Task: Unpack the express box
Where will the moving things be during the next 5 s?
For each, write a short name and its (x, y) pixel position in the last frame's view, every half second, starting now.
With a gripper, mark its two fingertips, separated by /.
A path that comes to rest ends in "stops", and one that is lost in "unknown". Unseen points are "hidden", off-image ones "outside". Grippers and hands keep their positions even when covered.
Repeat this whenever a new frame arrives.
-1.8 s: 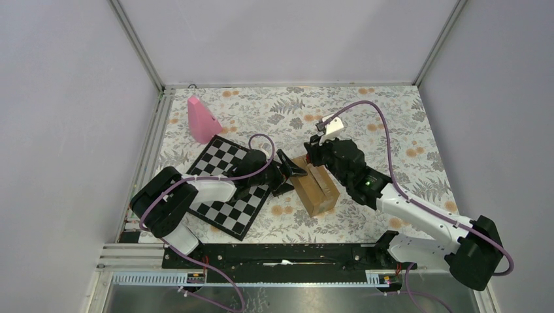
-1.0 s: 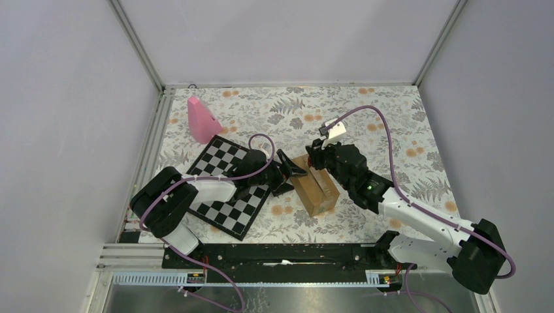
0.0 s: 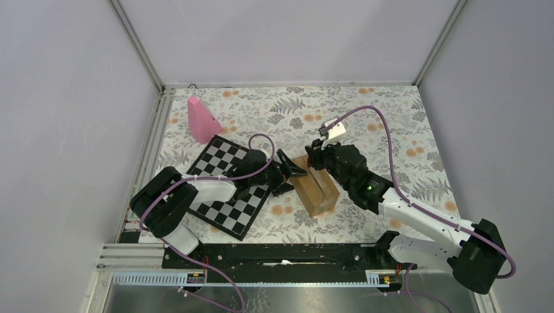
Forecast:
red utility knife: (310, 161) (309, 162) (310, 163) (310, 164) (310, 166) (312, 167) (314, 171) (317, 174) (319, 177) (321, 180) (322, 182)
robot's right gripper: (306, 146)/(311, 144) (306, 148)/(311, 145) (305, 148)/(310, 146) (306, 151)/(311, 148) (305, 152)/(310, 150) (306, 154)/(311, 152) (309, 158)/(314, 156) (312, 161)/(317, 158) (314, 163)/(319, 161) (316, 166)/(321, 164) (318, 169)/(323, 167)

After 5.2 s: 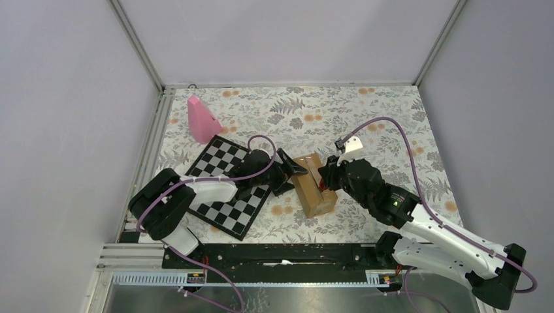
robot's left gripper: (293, 186)/(306, 171) (292, 185)/(305, 171) (290, 181)/(303, 167) (301, 185)/(313, 172) (305, 191)/(314, 178) (303, 189)/(312, 175) (303, 184)/(314, 168) (292, 171)/(308, 157) (288, 166)/(309, 159) (293, 166)/(307, 159) (289, 166)/(299, 158)
robot's right gripper: (319, 169)/(324, 167) (311, 162)/(316, 160) (310, 152)/(315, 150) (310, 151)/(315, 149) (313, 154)/(318, 151) (317, 158)/(322, 156) (317, 158)/(323, 156) (315, 159)/(321, 157) stops

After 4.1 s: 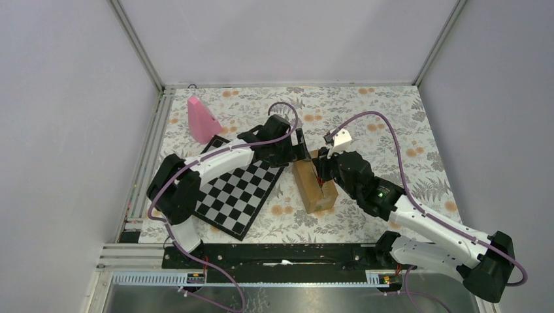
brown cardboard box: (315, 182) (313, 180) (311, 179) (310, 177) (309, 175) stops
robot's left gripper: (288, 164)/(310, 158) (292, 166)/(305, 159) (289, 166)/(299, 158) (287, 163)/(295, 154) stops

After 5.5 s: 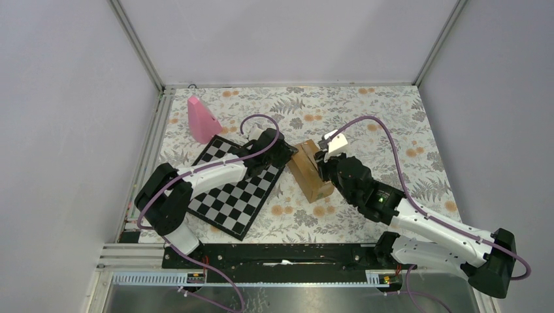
robot's right gripper: (315, 155)/(320, 152) (314, 156)/(319, 153) (311, 157)/(317, 154) (315, 160)/(320, 157) (317, 161)/(322, 158) (316, 157)/(321, 154) (317, 160)/(322, 157) (318, 160)/(323, 157) (316, 163)/(321, 159) (319, 168)/(324, 164) (324, 155)/(330, 152)

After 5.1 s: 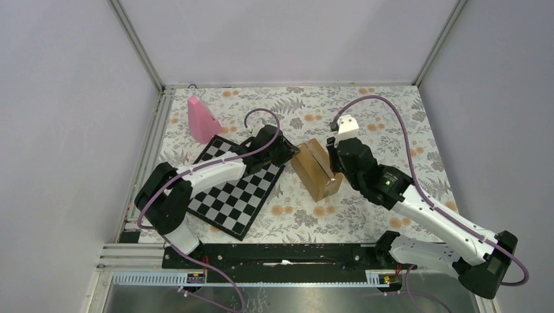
brown cardboard box: (317, 170) (317, 170) (317, 170) (317, 170) (317, 170) (317, 170) (317, 170) (316, 169) (312, 164) (307, 158) (303, 153)
red utility knife: (333, 169) (324, 153) (315, 140) (313, 139) (310, 148) (306, 159) (313, 162) (347, 157) (341, 157) (335, 157) (332, 158)
robot's left gripper: (292, 156)/(298, 150) (293, 142)/(305, 136) (313, 141)/(313, 141) (311, 144)/(310, 144) (307, 154)/(306, 154) (300, 165)/(299, 165) (299, 166)/(299, 167) (280, 129)/(294, 127) (284, 140)/(291, 138) (267, 137)/(279, 135) (271, 135)/(284, 133)
robot's right gripper: (329, 150)/(335, 149) (331, 134)/(336, 135) (321, 120)/(324, 122) (315, 120)/(317, 121) (306, 136)/(315, 137) (312, 155)/(319, 152) (316, 157)/(318, 157) (365, 157)/(370, 158) (360, 180)/(366, 180) (343, 171)/(348, 171) (333, 149)/(338, 149)

